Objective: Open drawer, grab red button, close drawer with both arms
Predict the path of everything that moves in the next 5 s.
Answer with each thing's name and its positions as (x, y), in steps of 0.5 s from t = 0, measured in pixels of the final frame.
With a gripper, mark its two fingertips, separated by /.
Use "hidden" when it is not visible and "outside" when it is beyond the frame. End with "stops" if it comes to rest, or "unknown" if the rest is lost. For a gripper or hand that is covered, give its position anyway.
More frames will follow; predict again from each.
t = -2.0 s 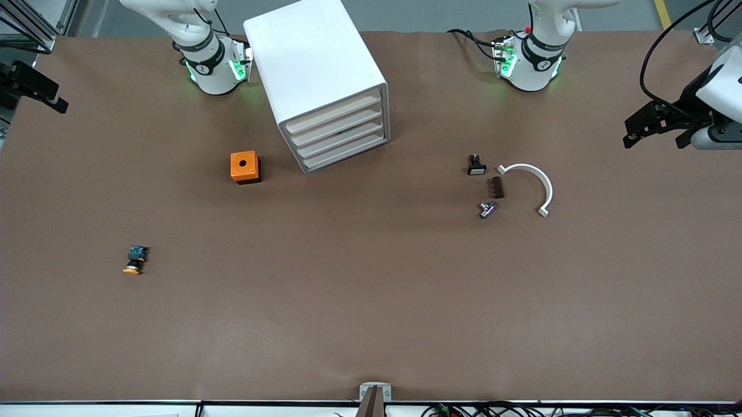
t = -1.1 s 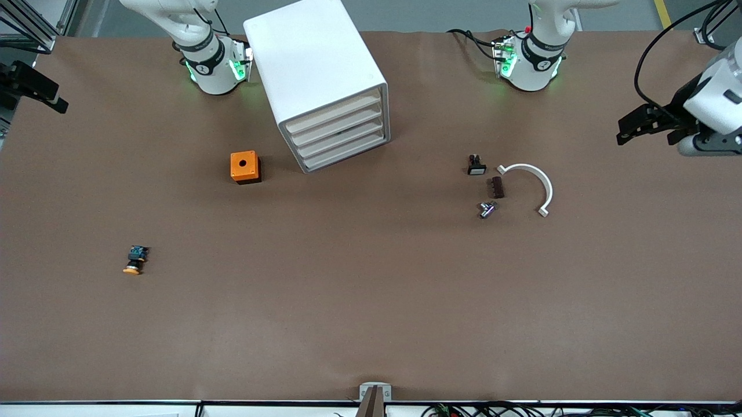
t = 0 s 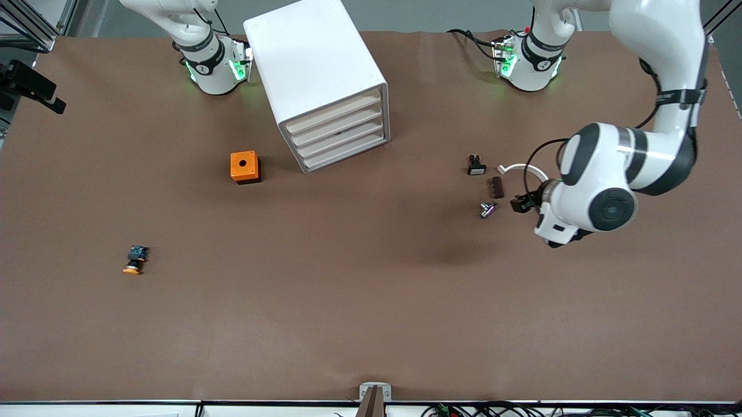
white drawer: (320, 79) (320, 79) (320, 79) (320, 79) (320, 79) (320, 79) (320, 79) (320, 79) (320, 79) (323, 88) (331, 110)
robot's left gripper: (517, 198)/(549, 183) (464, 186)/(487, 160) (438, 182)/(448, 152) (412, 176)/(415, 146) (392, 161)/(393, 135) (379, 149)/(378, 128) (370, 130)/(369, 118) (364, 114)/(363, 102) (365, 103)/(364, 100) (367, 107)/(367, 106) (373, 127)/(373, 126)
robot's right gripper: (14, 106)/(63, 110) (14, 106)/(63, 109) (14, 106)/(63, 109) (14, 106)/(63, 109) (14, 106)/(63, 109) (15, 105)/(63, 108) (15, 105)/(64, 108) (15, 105)/(64, 108) (15, 105)/(63, 109) (12, 109)/(62, 114) (29, 127)/(77, 130)

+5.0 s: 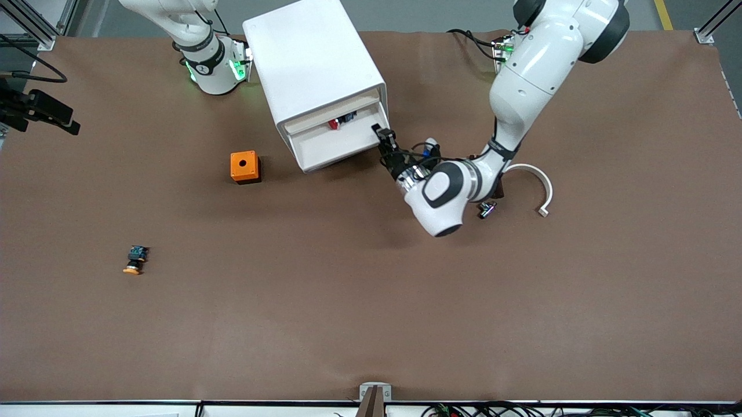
white drawer: (330, 109) (340, 133) (342, 142) (344, 146) (345, 150) (348, 155) stops
red push button: (342, 118) (353, 139) (356, 149) (357, 154) (358, 158) (361, 164) stops
robot's left gripper: (373, 126)/(373, 125) (383, 157)/(383, 155) (385, 168)/(385, 166) (384, 173)/(384, 169) (388, 188)/(389, 171) (409, 215)/(412, 187) (423, 236)/(436, 205) (434, 252)/(455, 227) (418, 253)/(444, 234) (400, 242)/(430, 225) (398, 239)/(428, 223)
robot's right gripper: (29, 127)/(77, 130) (73, 124)/(116, 129) (155, 109)/(195, 123) (223, 111)/(260, 128) (292, 114)/(324, 135) (323, 125)/(350, 146) (332, 135)/(359, 156) (344, 146)/(369, 167) (349, 151)/(374, 171) (351, 150)/(376, 171) (356, 155)/(374, 170)

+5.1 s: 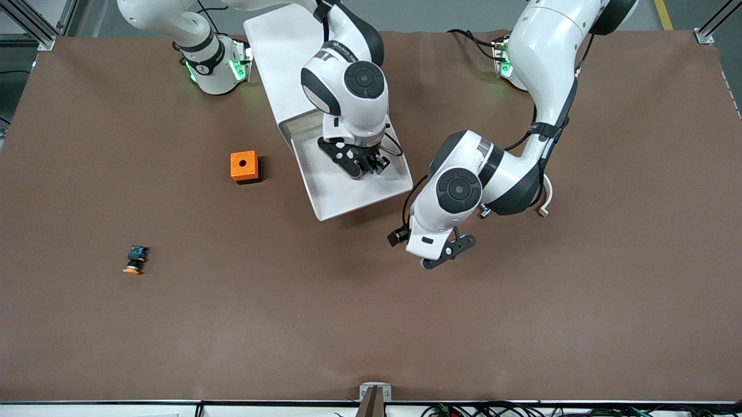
white drawer: (349, 156) (349, 156) (349, 156) (349, 156) (349, 156) (348, 154) (347, 152) (344, 145) (336, 124) (329, 103) (321, 81)
red push button: (362, 166) (364, 166) (334, 181) (302, 198) (247, 224) (218, 235) (198, 242) (182, 248) (180, 256) (178, 261) (180, 262)
robot's left gripper: (398, 239)/(428, 223) (395, 237)/(426, 221) (395, 237)/(426, 221) (395, 237)/(426, 221) (389, 232)/(420, 217) (373, 219)/(403, 204) (365, 213)/(396, 200) (358, 204)/(388, 192) (340, 181)/(370, 171) (329, 158)/(359, 150) (323, 146)/(352, 138)
robot's right gripper: (357, 156)/(373, 170) (361, 159)/(371, 168) (347, 164)/(359, 173) (297, 189)/(311, 197) (238, 218)/(253, 223) (204, 229)/(217, 232) (181, 234)/(194, 236) (178, 244)/(190, 246) (173, 250)/(186, 252) (173, 256)/(185, 258) (169, 256)/(189, 259)

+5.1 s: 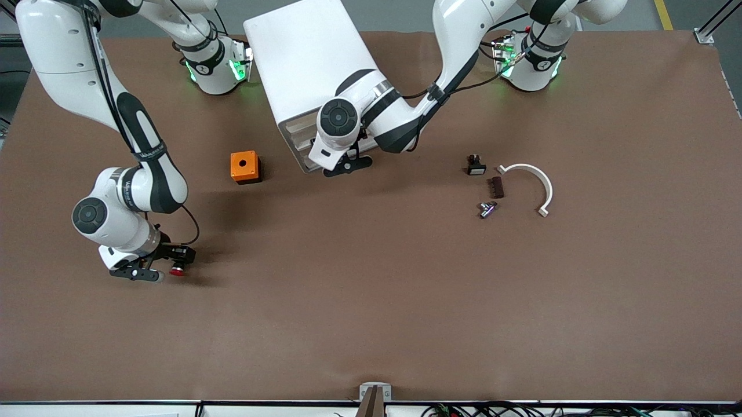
robot's left gripper: (323, 146)/(352, 138) (321, 143)/(351, 135) (322, 148)/(352, 139) (351, 182)/(382, 171) (413, 198)/(447, 187) (489, 195)/(524, 190) (552, 175)/(590, 170) (568, 173)/(607, 168) (605, 178)/(646, 176) (610, 177)/(652, 175) (596, 178)/(639, 178)
robot's right gripper: (167, 256)/(190, 259) (151, 252)/(183, 253) (120, 229)/(155, 230) (91, 199)/(130, 201) (71, 180)/(113, 180) (70, 179)/(113, 179) (39, 169)/(84, 171) (34, 162)/(80, 164) (25, 149)/(72, 151) (17, 133)/(66, 134) (25, 125)/(73, 126)

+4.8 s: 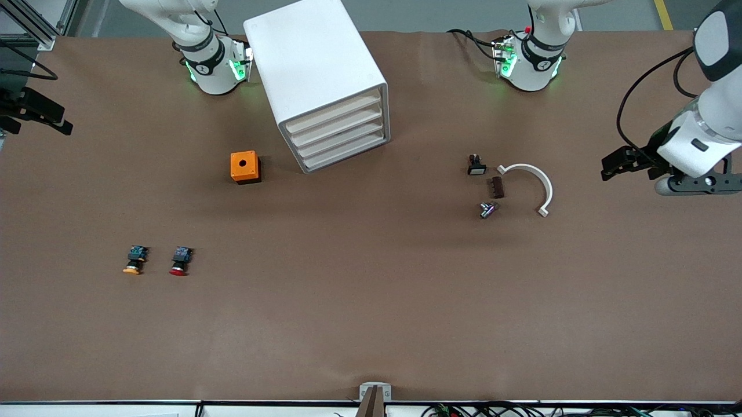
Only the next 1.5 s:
robot's left gripper: (604, 178)/(646, 176) (600, 180)/(643, 179) (608, 174)/(653, 174) (624, 151)/(671, 150)

